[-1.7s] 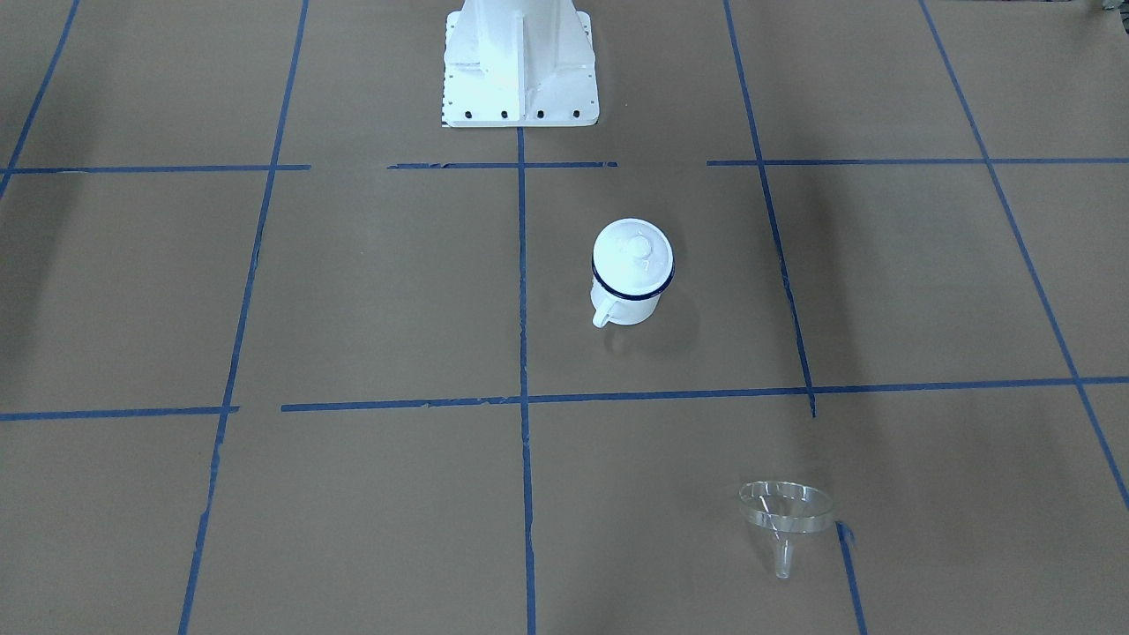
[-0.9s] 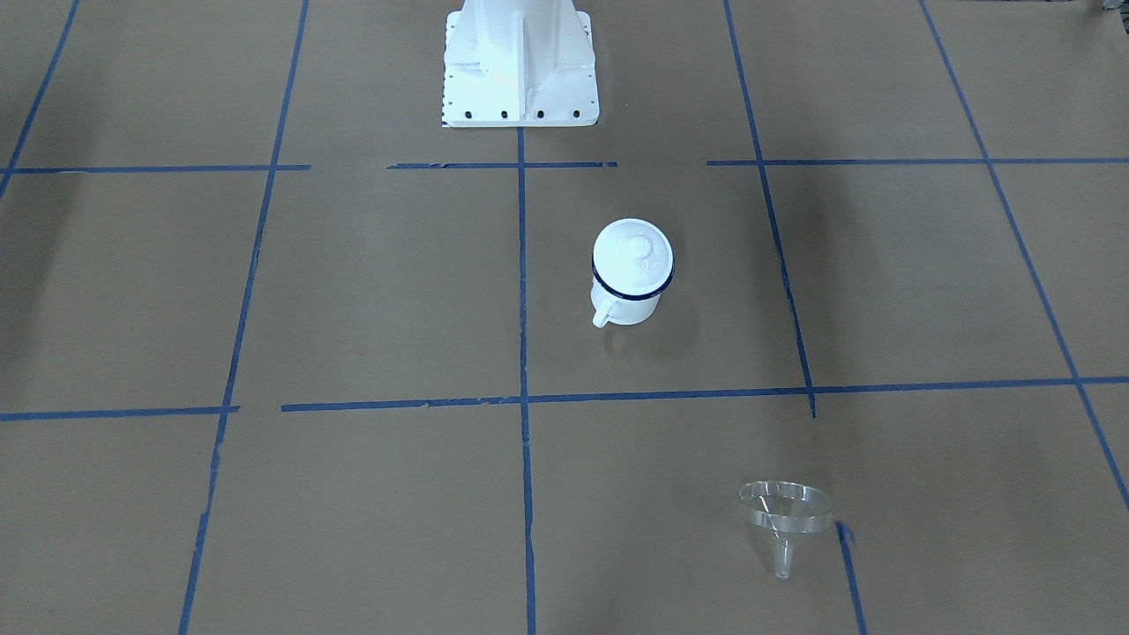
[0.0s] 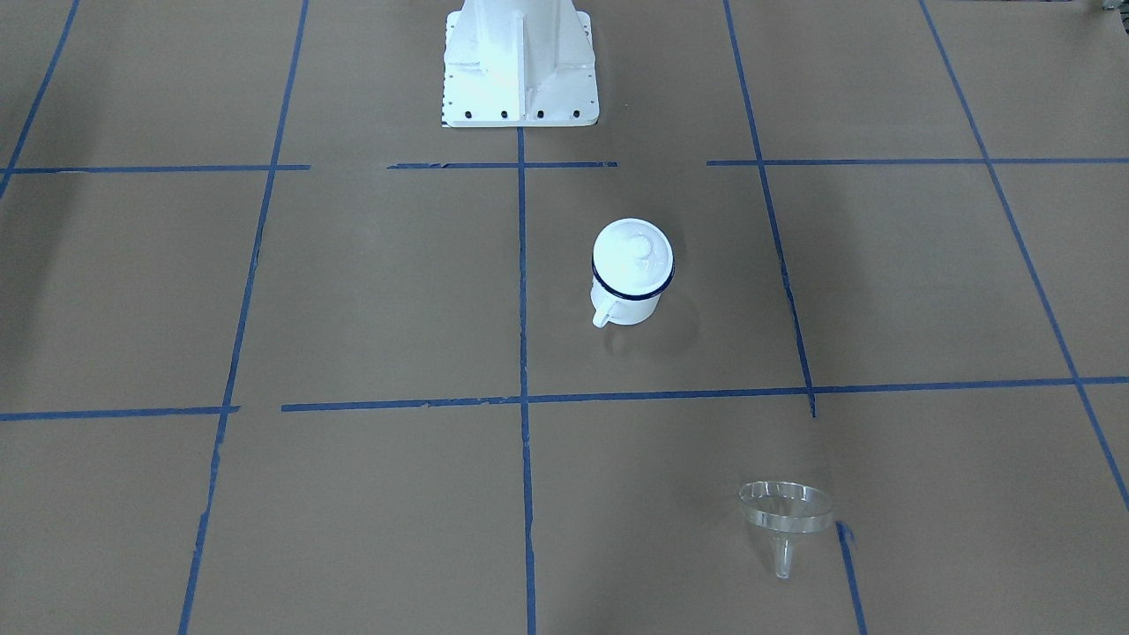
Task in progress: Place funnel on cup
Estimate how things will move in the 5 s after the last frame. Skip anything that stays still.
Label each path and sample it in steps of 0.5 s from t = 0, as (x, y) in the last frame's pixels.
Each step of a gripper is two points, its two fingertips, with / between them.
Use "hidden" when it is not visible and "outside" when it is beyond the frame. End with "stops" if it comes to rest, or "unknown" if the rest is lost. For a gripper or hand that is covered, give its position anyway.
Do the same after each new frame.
white round lid: (632, 256) (632, 256) (632, 256) (632, 256) (632, 256) (632, 256) (633, 256) (634, 257) (642, 255) (679, 242) (717, 230)
robot's left gripper: outside (1097, 311)/(1012, 287) (837, 294)/(767, 287) (696, 258)/(629, 263) (675, 253)/(613, 259) (675, 257)/(613, 263) (670, 253)/(609, 259) (664, 254)/(615, 259) (656, 250)/(632, 253) (676, 225)/(650, 227) (741, 205)/(714, 206)

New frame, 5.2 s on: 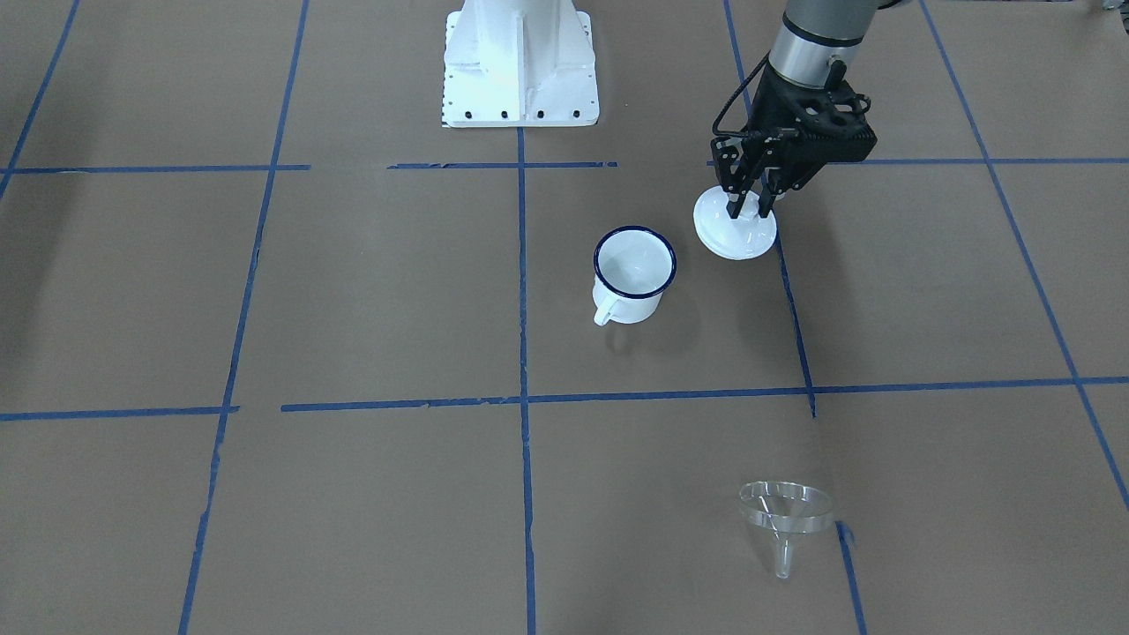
white round lid: (734, 224) (725, 234) (716, 244) stops
robot's left gripper: (756, 216)/(732, 217) (749, 246)/(727, 249) (731, 244)/(710, 247) (730, 243)/(704, 247) (749, 239)/(690, 244) (768, 283)/(723, 296) (768, 391)/(757, 414) (789, 447)/(786, 477) (798, 492)/(802, 526) (796, 518)/(801, 546) (793, 525)/(797, 545)

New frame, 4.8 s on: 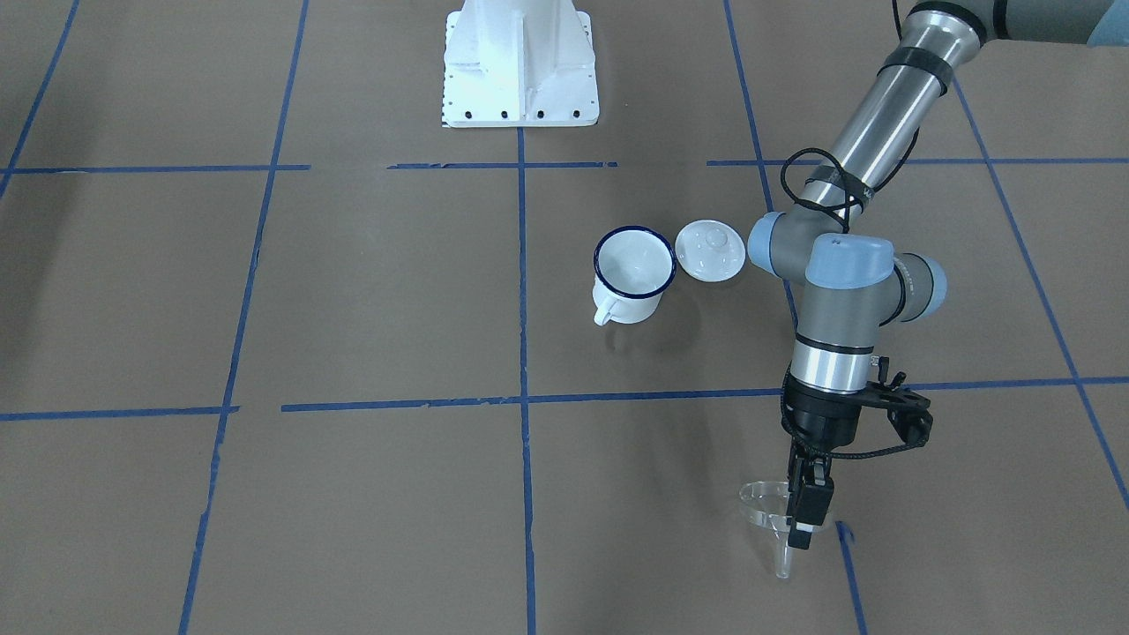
clear funnel: (785, 519) (782, 520) (776, 518) (762, 508) (739, 430) (707, 307) (676, 234) (662, 241) (649, 249) (637, 259) (634, 260)
robot's left gripper: (795, 525)/(798, 545) (791, 526)/(794, 544) (788, 528)/(789, 539) (773, 526)/(773, 527) (706, 431)/(705, 432) (672, 278)/(669, 279) (632, 222)/(630, 223) (619, 236)/(617, 237) (610, 236)/(608, 236) (611, 248)/(605, 249) (627, 252)/(593, 259)

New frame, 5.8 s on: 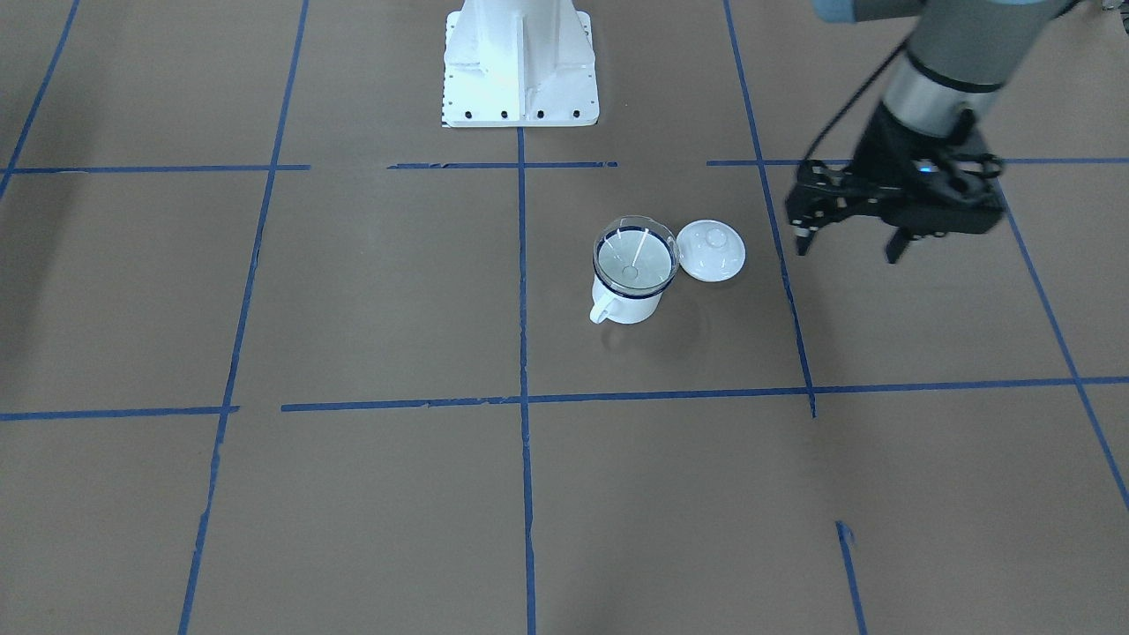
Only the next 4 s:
robot's left gripper: (878, 258)/(797, 251) outside/(1121, 282) outside outside outside stops

